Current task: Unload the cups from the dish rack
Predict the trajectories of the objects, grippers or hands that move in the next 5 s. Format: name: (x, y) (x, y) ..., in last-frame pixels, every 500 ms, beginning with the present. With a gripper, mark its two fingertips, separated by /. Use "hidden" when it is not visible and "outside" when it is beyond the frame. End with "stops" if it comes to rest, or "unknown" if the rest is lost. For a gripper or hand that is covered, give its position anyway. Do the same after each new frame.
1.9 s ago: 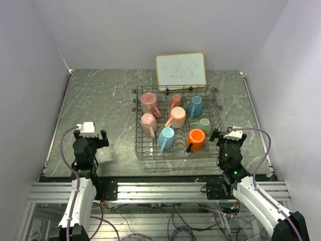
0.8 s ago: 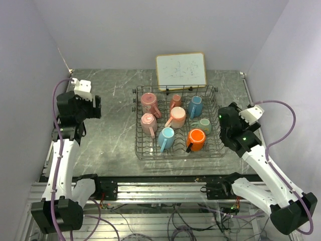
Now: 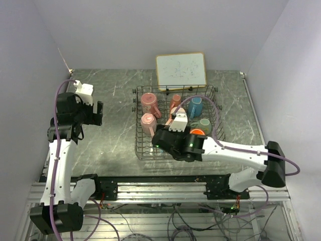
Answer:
light blue mug: hidden (166, 138) hidden (167, 138) (167, 136) (164, 127) (154, 110) (132, 112) (129, 120) (125, 119) (121, 115)
robot's left gripper: (84, 111)/(102, 115) (86, 111)/(104, 115) (87, 110)/(104, 115) (87, 110)/(105, 115) (87, 111)/(105, 116) (90, 111)/(107, 117) (103, 113)/(116, 127) (109, 111)/(121, 127) (110, 108)/(121, 123) (115, 111)/(121, 120) (112, 110)/(113, 111)
robot's right gripper: (157, 137)/(176, 139) (157, 137)/(170, 139) (158, 140)/(169, 142) (161, 144)/(171, 145) (165, 146)/(167, 146) (163, 135)/(165, 136) (155, 118)/(157, 118) (135, 119)/(136, 120) (132, 127)/(132, 129) (129, 130)/(129, 131) (139, 112)/(140, 123)

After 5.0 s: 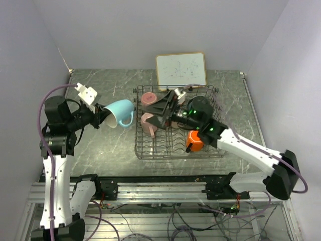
light blue mug: (119, 113) (112, 98) (112, 96) (114, 95) (110, 94) stops
robot's left gripper: (111, 109)/(111, 109) (104, 97)/(105, 97) (105, 94)/(106, 94) (106, 94)/(108, 95) (98, 89)/(112, 93) (87, 86)/(103, 91) (88, 100)/(104, 106) (89, 103)/(105, 109) (88, 102)/(104, 109) stops
robot's right gripper: (143, 108)/(146, 119) (171, 111)/(186, 120) (189, 133)/(206, 140) (190, 143)/(205, 148) (187, 144)/(197, 148) (190, 144)/(194, 146) (191, 147)/(197, 148) (191, 145)/(198, 147) (180, 147)/(189, 149) (184, 147)/(191, 150) (188, 146)/(190, 147)

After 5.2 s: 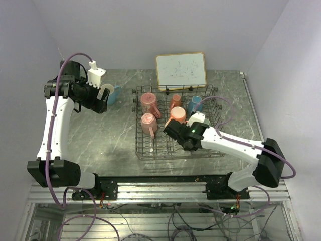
orange mug with black handle: hidden (163, 122) (134, 121) (122, 123) (120, 122) (109, 115) (91, 105) (85, 110) (84, 106) (83, 103) (83, 102)
robot's left gripper: (92, 102)/(107, 109) (102, 109)/(113, 123) (106, 114)/(115, 133) (105, 109)/(114, 128) (110, 112)/(115, 120) (102, 104)/(103, 105) (79, 111)/(80, 112) (76, 115)/(78, 115) (78, 111)/(79, 110) (73, 106)/(86, 104) (63, 91)/(80, 91)
robot's right gripper: (185, 139)/(187, 140) (162, 127)/(164, 127) (134, 129)/(135, 130) (127, 133)/(127, 134) (126, 132)/(125, 134) (135, 115)/(136, 125) (161, 112)/(170, 120) (166, 118)/(179, 125) (166, 118)/(182, 123) (161, 126)/(178, 127) (149, 130)/(166, 126)

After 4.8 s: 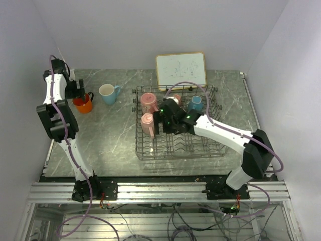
pale pink faceted mug: (149, 125) (149, 125) (149, 125) (148, 123) (145, 118) (138, 119) (129, 120) (119, 117) (107, 116) (100, 118) (101, 115)
robot's left gripper: (70, 103)/(85, 101) (63, 92)/(81, 93) (67, 102)/(85, 105) (75, 103)/(91, 108) (94, 116)/(104, 132) (104, 115)/(114, 133) (106, 106)/(116, 122) (117, 112)/(119, 116) (103, 109)/(105, 109) (93, 119)/(94, 119) (94, 115)/(96, 115)
robot's right gripper: (155, 131)/(172, 129) (147, 131)/(162, 126) (153, 134)/(156, 133) (153, 134)/(155, 133) (150, 129)/(152, 129) (138, 131)/(140, 132) (130, 132)/(130, 133) (122, 132)/(122, 134) (137, 114)/(140, 122) (162, 109)/(175, 115) (173, 117)/(189, 119)

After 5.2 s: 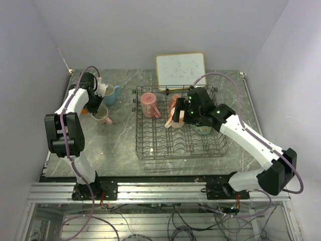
peach and cream mug: (177, 117) (177, 117) (177, 117) (177, 117) (177, 117) hidden hidden hidden (165, 117) (147, 105) (125, 103)
robot's left gripper: (94, 114)/(96, 114) (88, 103)/(97, 107) (84, 90)/(100, 97) (86, 96)/(102, 104) (88, 97)/(103, 106) (89, 98)/(104, 107) (88, 98)/(103, 107) (91, 101)/(105, 112) (103, 108)/(114, 121) (107, 105)/(120, 120) (106, 103)/(119, 119)
robot's right gripper: (173, 118)/(190, 120) (169, 119)/(186, 122) (165, 120)/(180, 124) (167, 122)/(174, 125) (170, 123)/(172, 124) (168, 125)/(175, 127) (171, 125)/(173, 126) (171, 116)/(173, 117) (163, 115)/(164, 116) (141, 102)/(142, 103) (116, 99)/(117, 101)

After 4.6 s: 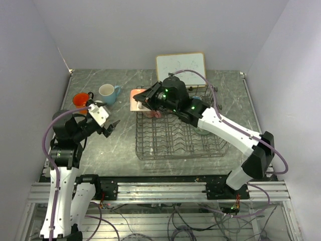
peach and cream mug: (140, 100) (119, 104) (115, 110) (111, 109) (115, 118) (113, 124) (113, 122) (118, 113) stops
robot's left gripper: (107, 104)/(120, 120) (107, 105)/(118, 120) (101, 104)/(113, 117) (103, 109)/(106, 111) (108, 111)/(109, 111) (109, 127)/(109, 127) (111, 114)/(111, 114) (116, 109)/(116, 110) (119, 110)/(119, 110) (116, 104)/(122, 112) (111, 94)/(120, 106)
robot's right gripper: (134, 97)/(135, 99) (114, 100)/(115, 102) (108, 107)/(109, 108) (106, 105)/(107, 107) (113, 106)/(115, 111) (123, 114)/(129, 124) (159, 110)/(167, 121) (189, 113)/(199, 124) (199, 122)/(212, 133) (204, 131)/(218, 141) (196, 123)/(207, 132)

